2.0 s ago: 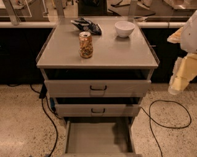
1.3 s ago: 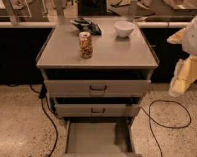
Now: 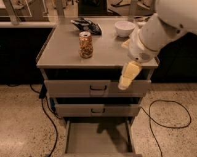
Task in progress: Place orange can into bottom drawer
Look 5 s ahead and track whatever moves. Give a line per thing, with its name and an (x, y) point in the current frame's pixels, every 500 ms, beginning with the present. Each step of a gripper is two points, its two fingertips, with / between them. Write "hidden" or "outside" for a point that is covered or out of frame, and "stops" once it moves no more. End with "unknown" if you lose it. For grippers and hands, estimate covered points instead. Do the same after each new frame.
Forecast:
robot gripper: (122, 88)/(123, 45) (109, 82)/(115, 43) (97, 76)/(107, 40) (88, 74)/(100, 42) (83, 74)/(96, 43) (79, 72)/(93, 42) (76, 70)/(91, 41) (67, 71)/(83, 43) (68, 71)/(83, 42) (63, 70)/(79, 42) (61, 69)/(78, 42)

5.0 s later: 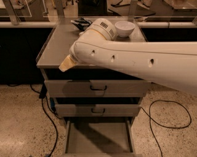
orange can: (86, 45) (86, 45) hidden (86, 45) (86, 45) (86, 45) (86, 45) (86, 45) (73, 42) (62, 39) (64, 37)
robot gripper: (61, 69)/(78, 42) (60, 69)/(77, 41) (56, 70)/(73, 44) (55, 67)/(73, 42) (58, 66)/(81, 42) (65, 64)/(94, 42) (73, 61)/(108, 40) (67, 58)/(101, 36) (61, 54)/(90, 34) (59, 49)/(78, 34) (65, 45)/(69, 40)

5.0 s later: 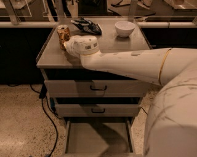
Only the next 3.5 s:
robot gripper: (65, 45)/(69, 40) (69, 44)/(72, 39) (84, 41)/(87, 36) (97, 39)/(101, 33) (98, 39)/(101, 33) (98, 39)/(101, 33) (91, 44)/(111, 25) (95, 32)/(120, 12)

